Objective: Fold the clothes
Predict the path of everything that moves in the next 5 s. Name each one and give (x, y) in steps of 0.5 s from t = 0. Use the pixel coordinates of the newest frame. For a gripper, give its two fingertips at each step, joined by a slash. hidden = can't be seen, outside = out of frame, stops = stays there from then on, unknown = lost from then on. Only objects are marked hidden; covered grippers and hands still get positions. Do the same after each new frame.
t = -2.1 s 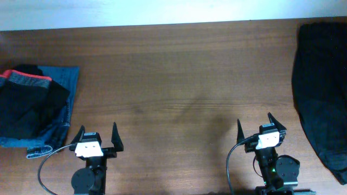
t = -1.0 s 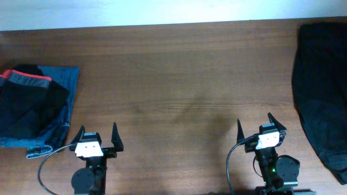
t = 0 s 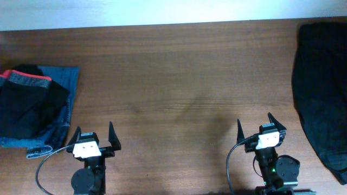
black trousers: (325, 93) (325, 93) (325, 93) (325, 93) (325, 93) (325, 93) (325, 93) (323, 93) (262, 80) (232, 77) (232, 76)
robot's left gripper: (80, 127)/(110, 123) (80, 127)/(110, 123) (78, 120)/(109, 115) (83, 94)/(114, 92) (90, 88)/(119, 88) (89, 86)/(119, 85) (89, 86)/(119, 85) (89, 86)/(119, 85) (89, 86)/(119, 85) (91, 83)/(121, 84) (128, 73)/(151, 79)
robot's right gripper: (239, 120)/(268, 114) (239, 120)/(267, 114) (247, 122)/(276, 121) (254, 111)/(285, 111) (287, 106)/(318, 117) (295, 119)/(321, 131) (299, 114)/(321, 124) (301, 114)/(301, 114) (238, 65)/(240, 65) (244, 60)/(268, 62) (287, 75)/(313, 85)

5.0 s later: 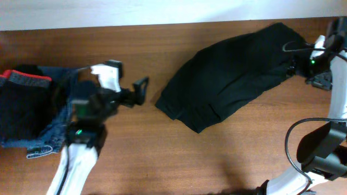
black trousers: (232, 76) (232, 76) (232, 76) (225, 75) (214, 74) (195, 76) (195, 76) (195, 76) (194, 76) (195, 75) (210, 78)
robot's left gripper: (128, 73)/(151, 79) (156, 97)/(173, 91) (157, 106)/(174, 97) (166, 97)/(167, 97) (135, 90)/(135, 90) (103, 84)/(115, 72) (121, 89)/(137, 83) (122, 93)/(141, 89) (121, 93)/(141, 89) (121, 95)/(141, 90) (105, 90)/(127, 85)
robot's right gripper: (287, 75)/(313, 85) (289, 76)/(314, 87) (288, 76)/(314, 88) (288, 78)/(313, 89) (288, 78)/(313, 89) (281, 65)/(305, 75) (270, 61)/(289, 67) (266, 53)/(284, 56) (258, 55)/(275, 58) (258, 57)/(259, 57) (292, 55)/(294, 56)

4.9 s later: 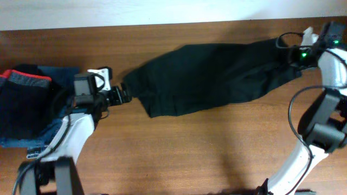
black trousers: (211, 77) (202, 79) (196, 81) (190, 82) (184, 84) (184, 84) (184, 84) (185, 84) (179, 107) (180, 115) (182, 118)
robot's left gripper: (111, 91)/(132, 87) (99, 90)/(121, 85) (100, 90)/(122, 85) (100, 91)/(122, 85) (100, 90)/(122, 85) (127, 85)/(150, 91) (156, 55)/(175, 70) (154, 60)/(172, 73) (151, 102)/(159, 105) (153, 92)/(170, 98) (154, 84)/(169, 95)
robot's right gripper: (288, 59)/(289, 59) (247, 54)/(249, 53) (183, 65)/(187, 62) (156, 78)/(171, 64) (176, 85)/(193, 70) (200, 80)/(224, 73) (236, 76)/(262, 78) (237, 80)/(263, 84) (237, 82)/(264, 83) stops

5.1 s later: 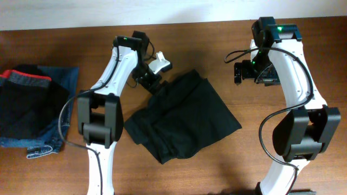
black trousers: (183, 118) (186, 121) (189, 123) (189, 124) (193, 125) (189, 121) (174, 106) (119, 80) (67, 57) (39, 68) (24, 86)
robot's left gripper: (154, 85)/(169, 96) (162, 102)/(176, 111) (170, 106)/(183, 116) (170, 107)/(183, 117) (176, 112)/(187, 123) (182, 117)/(182, 118) (157, 96)/(159, 97) (96, 67)/(98, 68) (59, 65)/(62, 66) (24, 69)/(27, 69) outside
robot's right gripper: (238, 84)/(264, 85) (236, 84)/(262, 86) (228, 105)/(253, 106) (213, 117)/(236, 113) (211, 107)/(234, 104) (211, 107)/(234, 104) (223, 65)/(252, 62) (242, 61)/(274, 59) (243, 63)/(275, 60) (250, 63)/(282, 61) (251, 63)/(283, 61)

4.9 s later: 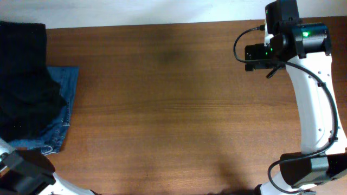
black trousers: (23, 84) (30, 96) stops
robot's left gripper: outside outside (34, 51)/(65, 48) (71, 55)/(99, 56) (76, 56)/(109, 65) (96, 113)/(125, 122) (98, 118)/(125, 125) stops
robot's right gripper: (251, 63)/(283, 61) (251, 64)/(283, 62) (247, 45)/(277, 45) (263, 67)/(293, 70) (280, 105)/(319, 105) (269, 153)/(306, 153) (269, 153)/(306, 153) (269, 155)/(306, 155) (264, 142)/(300, 140) (253, 116)/(286, 113) (247, 120)/(277, 115)

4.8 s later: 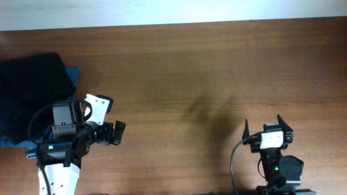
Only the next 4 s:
robot's left gripper: (98, 118)/(125, 125) (98, 118)/(125, 125) (98, 119)/(125, 125) (88, 119)/(118, 126) (83, 118)/(116, 122) (87, 122)/(118, 126) stops

